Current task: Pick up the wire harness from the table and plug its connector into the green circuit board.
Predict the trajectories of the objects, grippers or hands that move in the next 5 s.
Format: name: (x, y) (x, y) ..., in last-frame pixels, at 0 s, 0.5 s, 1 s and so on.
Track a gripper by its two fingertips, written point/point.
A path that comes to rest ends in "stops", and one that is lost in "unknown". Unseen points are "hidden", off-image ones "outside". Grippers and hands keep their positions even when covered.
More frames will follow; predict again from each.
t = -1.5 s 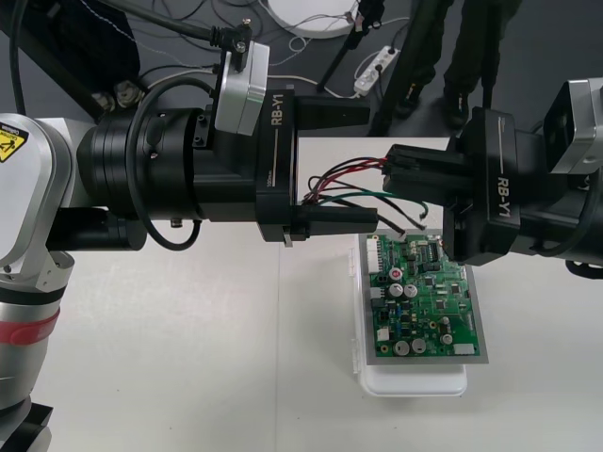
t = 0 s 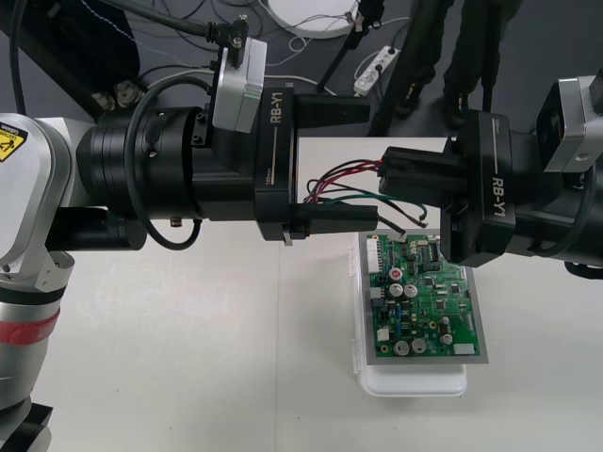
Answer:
wire harness with black connector: (349, 197) (348, 198) (348, 198) (347, 197) (347, 193) (340, 191) (320, 198) (281, 221) (260, 245) (261, 279) (267, 307)
left gripper: (368, 110)/(376, 218) (370, 127)/(375, 198) (372, 144)/(374, 178) (373, 150)/(373, 168) (373, 148)/(373, 167) (362, 141)/(362, 159) (333, 155)/(333, 171) (283, 185)/(283, 200) (259, 216)/(259, 229) (260, 254)/(260, 267) (268, 287)/(267, 299)
right gripper: (384, 160)/(381, 182) (384, 157)/(380, 179) (384, 155)/(380, 176) (385, 139)/(378, 194) (387, 115)/(375, 224) (394, 120)/(384, 225) (416, 170)/(430, 276) (463, 220)/(493, 316) (501, 234)/(532, 321) (523, 239)/(550, 319) (524, 248)/(544, 323)

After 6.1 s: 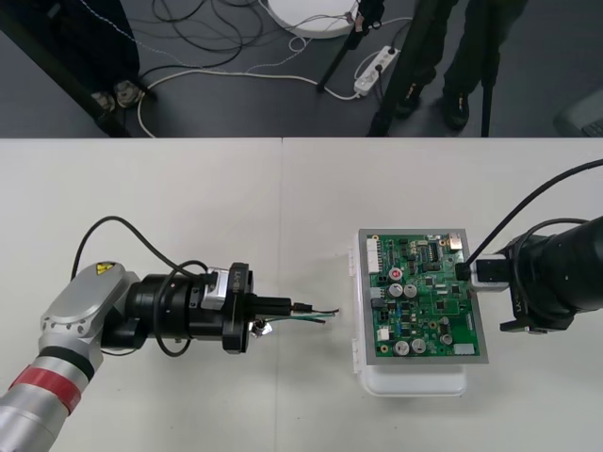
wire harness with black connector: (289, 316) (310, 315) (321, 312) (327, 310) stops
left gripper: (290, 302)/(290, 312) (315, 300)/(315, 309) (332, 296)/(332, 306) (343, 296)/(343, 306) (346, 297)/(346, 308) (349, 299)/(349, 310) (350, 301)/(350, 311) (351, 301)/(351, 311) (353, 299)/(353, 310) (356, 298)/(356, 308) (358, 298)/(358, 308)
right gripper: (488, 258)/(500, 328) (478, 261)/(490, 331) (473, 260)/(485, 331) (471, 260)/(483, 331) (471, 261)/(483, 332) stops

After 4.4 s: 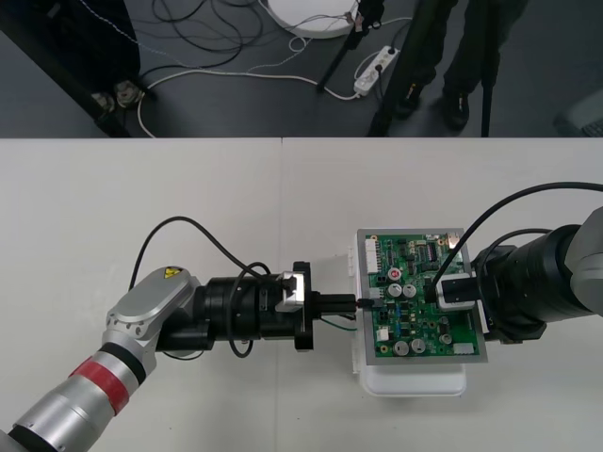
left gripper: (355, 298)/(355, 308) (357, 298)/(357, 308) (358, 298)/(358, 308) (345, 291)/(346, 312) (313, 274)/(315, 321) (279, 260)/(281, 328) (238, 256)/(229, 327) (196, 247)/(176, 320) (146, 228)/(118, 303) (100, 244)/(62, 326) (84, 271)/(43, 358)
right gripper: (470, 263)/(482, 336) (470, 263)/(482, 336) (470, 263)/(482, 336) (472, 263)/(483, 336) (475, 263)/(486, 335) (483, 259)/(493, 329) (515, 241)/(522, 312) (561, 241)/(568, 322) (572, 239)/(589, 326) outside (595, 236)/(601, 328)

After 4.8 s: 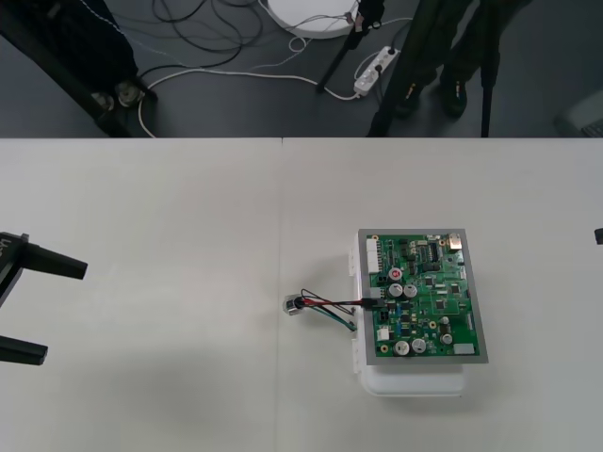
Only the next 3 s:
left gripper: (86, 270)/(45, 355) (83, 272)/(41, 361) (80, 273)/(37, 366) stops

